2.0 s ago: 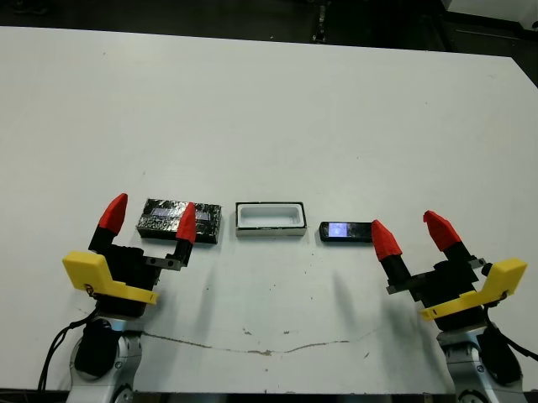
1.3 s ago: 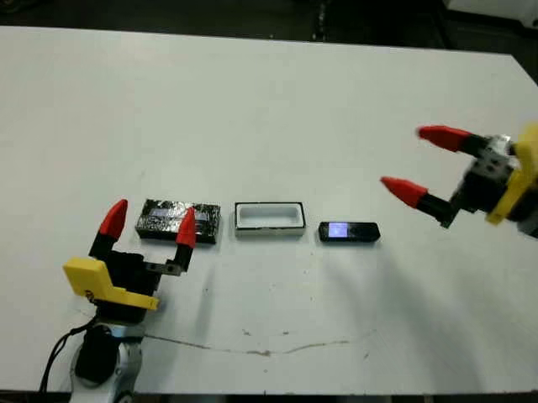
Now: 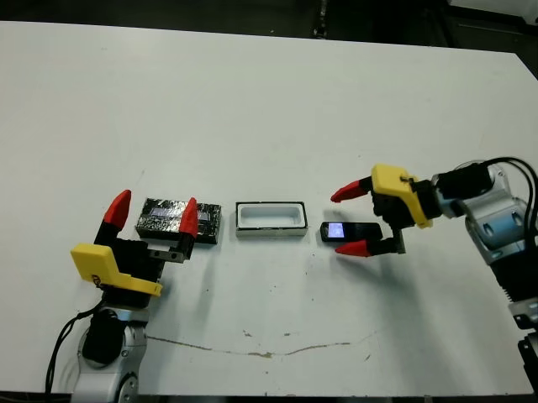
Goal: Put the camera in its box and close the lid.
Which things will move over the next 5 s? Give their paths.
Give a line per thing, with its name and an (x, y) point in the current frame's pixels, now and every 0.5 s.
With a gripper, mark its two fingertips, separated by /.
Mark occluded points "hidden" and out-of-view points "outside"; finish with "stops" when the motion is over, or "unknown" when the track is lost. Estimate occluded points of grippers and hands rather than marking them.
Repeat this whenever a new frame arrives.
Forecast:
small black camera: (350, 232) (351, 233) (354, 234) (340, 215) (299, 177) (265, 177) (263, 186) (265, 190) (266, 199) (268, 205) (272, 209)
right gripper: (335, 250)/(330, 199) (329, 251)/(326, 216) (330, 243)/(328, 222) (315, 223)/(315, 203) (272, 185)/(275, 163) (238, 184)/(242, 162) (237, 194)/(240, 173) (239, 198)/(243, 177) (240, 207)/(244, 186) (241, 213)/(245, 193) (247, 217)/(250, 197)

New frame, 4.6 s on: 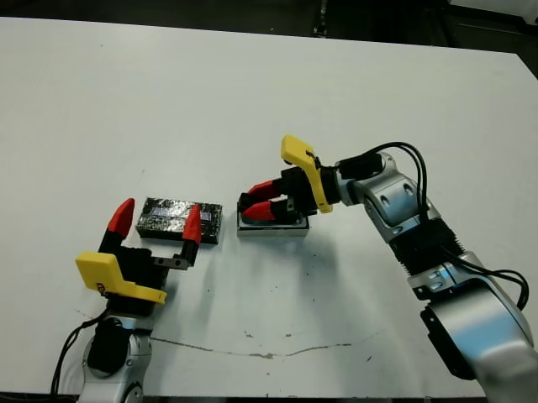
left gripper: (132, 198)/(197, 204) (132, 198)/(197, 204) (132, 199)/(197, 204) (132, 199)/(197, 205) (132, 200)/(197, 206) (109, 169)/(180, 186) (114, 137)/(170, 175) (160, 103)/(169, 180) (200, 168)/(186, 234) (205, 189)/(191, 250) (200, 191)/(189, 249)
right gripper: (241, 214)/(245, 195) (248, 218)/(251, 198) (258, 221)/(261, 199) (267, 222)/(271, 191) (273, 221)/(279, 171) (340, 215)/(362, 186) (392, 213)/(415, 201) (419, 218)/(426, 215) (421, 217)/(428, 214) (419, 219)/(425, 216) (417, 221)/(423, 218)

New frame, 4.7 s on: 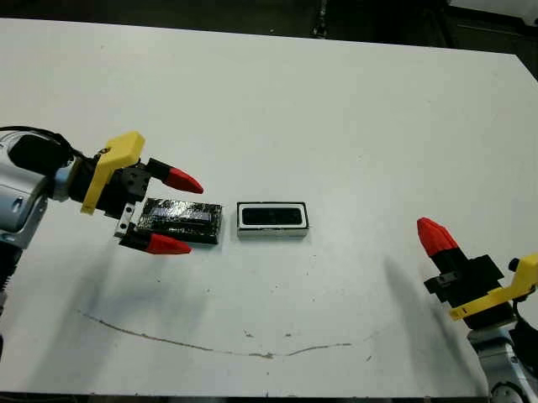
glossy black box lid: (179, 221) (179, 221) (179, 221) (179, 221) (179, 221) (178, 217) (175, 207) (191, 207) (225, 212) (240, 206) (244, 205)
left gripper: (203, 191)/(192, 250) (198, 191)/(188, 248) (193, 191)/(184, 246) (188, 191)/(180, 244) (181, 200)/(175, 249) (171, 201)/(173, 236) (167, 191)/(171, 227) (182, 192)/(187, 228) (217, 197)/(221, 233) (229, 191)/(236, 226) (233, 192)/(242, 227)
right gripper: (418, 221)/(424, 217) (416, 222)/(422, 218) (414, 222)/(421, 219) (413, 223)/(419, 220) (413, 223)/(419, 220) (413, 224)/(419, 221) (412, 225)/(419, 222) stops

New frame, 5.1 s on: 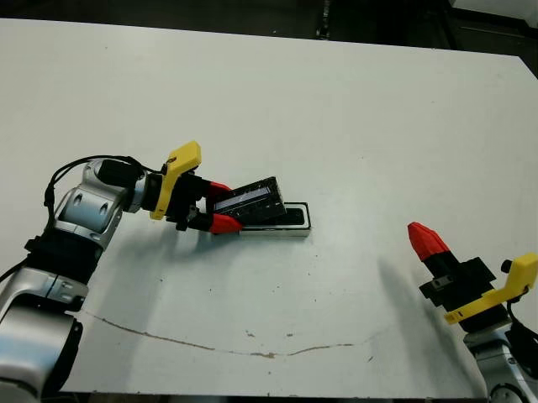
glossy black box lid: (245, 205) (250, 207) (253, 208) (256, 211) (269, 213) (278, 215) (282, 216) (284, 218) (286, 220) (285, 220) (271, 218)
left gripper: (234, 192)/(243, 227) (237, 194)/(246, 229) (240, 196)/(249, 232) (244, 197)/(251, 234) (257, 198)/(266, 234) (268, 199)/(277, 235) (274, 199)/(283, 237) (284, 200)/(288, 239) (296, 198)/(295, 241) (295, 193)/(295, 243) (275, 201)/(279, 256)

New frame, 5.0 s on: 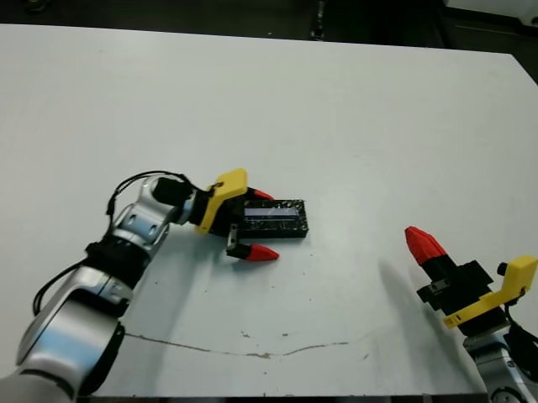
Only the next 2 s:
left gripper: (275, 201)/(279, 256) (224, 202)/(228, 252) (172, 184)/(194, 219) (157, 177)/(188, 191) (170, 196)/(189, 200)
right gripper: (405, 230)/(412, 227) (404, 230)/(411, 227) (403, 229)/(410, 226) (399, 224)/(405, 221) (395, 221)/(402, 217)

